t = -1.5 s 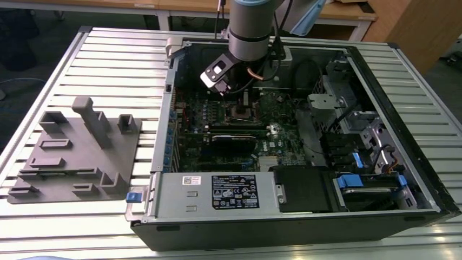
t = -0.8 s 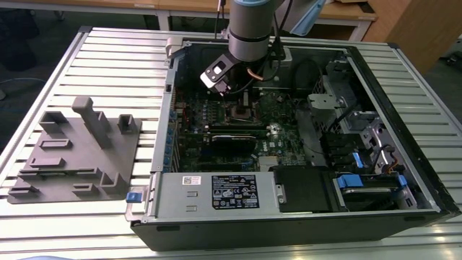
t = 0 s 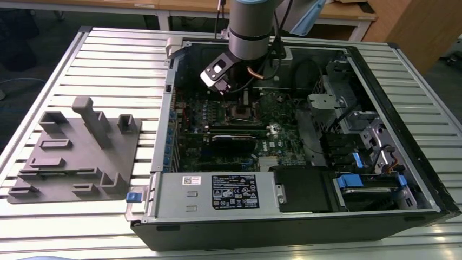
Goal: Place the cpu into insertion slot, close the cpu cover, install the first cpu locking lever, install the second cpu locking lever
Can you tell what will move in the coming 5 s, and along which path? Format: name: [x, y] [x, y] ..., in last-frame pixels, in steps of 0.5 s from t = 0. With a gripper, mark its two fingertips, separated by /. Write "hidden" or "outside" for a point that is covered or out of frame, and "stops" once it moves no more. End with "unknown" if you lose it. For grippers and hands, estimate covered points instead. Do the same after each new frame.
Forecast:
gripper: [241, 112]/[241, 112] [242, 110]/[242, 110] [242, 107]/[242, 107] [242, 106]/[242, 105] [242, 106]/[242, 105] [243, 105]/[243, 105] [243, 103]/[243, 103] [244, 99]/[244, 99] [244, 96]/[244, 96] stops

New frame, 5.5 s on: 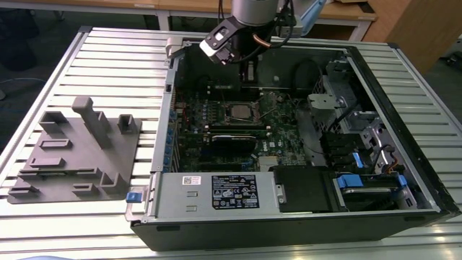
gripper: [245, 93]/[245, 93] [245, 93]/[245, 93] [245, 93]/[245, 93] [246, 93]/[246, 93] [247, 93]/[247, 93] [248, 93]/[248, 93] [249, 93]/[249, 93] [251, 93]/[251, 93] [253, 93]/[253, 93] stops

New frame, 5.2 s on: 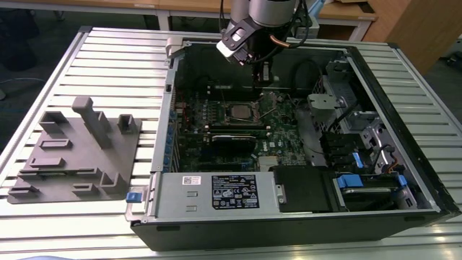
gripper: [257, 93]/[257, 93] [257, 93]/[257, 93] [258, 93]/[258, 93] [261, 93]/[261, 93] [264, 93]/[264, 93] [265, 93]/[265, 93] stops

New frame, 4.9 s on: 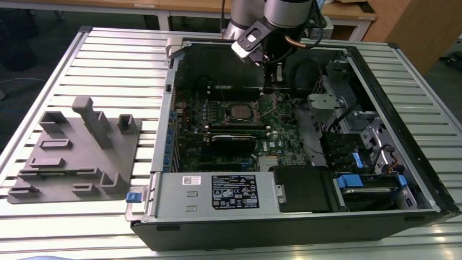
gripper: [268, 93]/[268, 93] [270, 94]/[270, 93] [273, 94]/[272, 93] [275, 94]/[275, 94] [276, 94]/[276, 94] [276, 94]/[276, 94] stops

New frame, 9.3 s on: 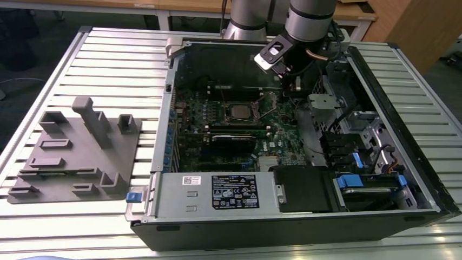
metal CPU locking lever: [269, 110] [269, 110] [269, 110] [269, 110] [269, 110] [269, 110] [268, 109] [266, 109] [263, 107] [258, 105] [256, 105]
gripper: [284, 101]/[284, 101] [284, 101]/[284, 101] [284, 102]/[284, 101] [284, 102]/[284, 102] [284, 102]/[284, 102] [283, 102]/[283, 102] [281, 102]/[281, 102] [277, 102]/[277, 102] [273, 102]/[273, 102] [269, 102]/[269, 102] [265, 102]/[265, 102]

